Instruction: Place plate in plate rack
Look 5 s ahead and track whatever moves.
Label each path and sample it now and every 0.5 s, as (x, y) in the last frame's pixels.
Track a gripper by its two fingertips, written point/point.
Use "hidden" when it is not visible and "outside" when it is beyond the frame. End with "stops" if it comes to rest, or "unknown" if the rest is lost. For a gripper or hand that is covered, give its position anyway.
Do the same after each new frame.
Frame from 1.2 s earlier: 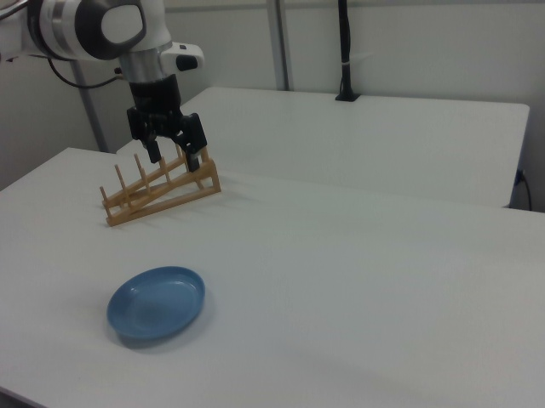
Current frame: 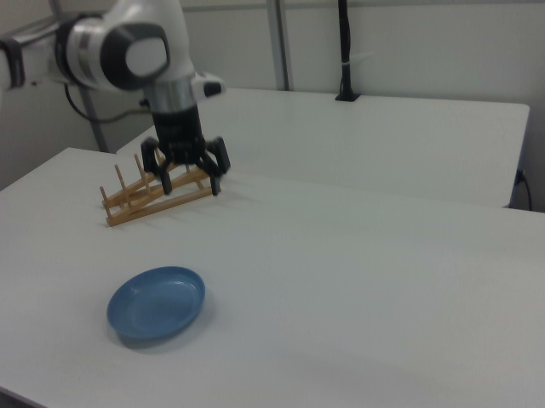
blue plate: (157, 303) (157, 303) (157, 303) (155, 263) (152, 210) (149, 157) (151, 141) (152, 127) (153, 129) (153, 145) (153, 156)
gripper: (215, 193)/(172, 192) (230, 266)/(196, 270) (219, 293)/(195, 296) (209, 297)/(204, 298) (209, 235)/(207, 235) (187, 146)/(185, 146) (163, 105)/(161, 105) (157, 111)/(156, 111) (166, 126)/(165, 126) (163, 139)/(161, 139) (166, 133)/(153, 136)

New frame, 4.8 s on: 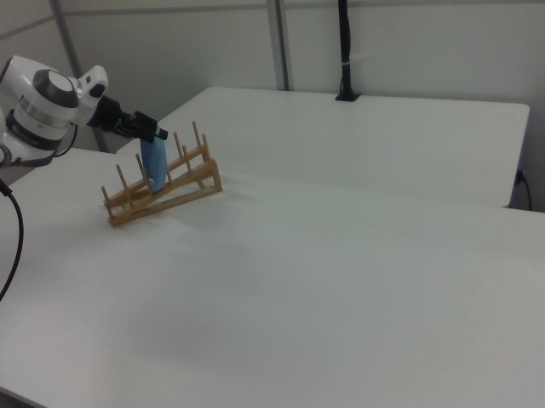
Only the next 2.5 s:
gripper: (166, 136)/(154, 139) (158, 119)/(140, 119) (153, 126)/(127, 126) (177, 150)/(142, 145) (185, 165)/(148, 158) (186, 168)/(149, 160)

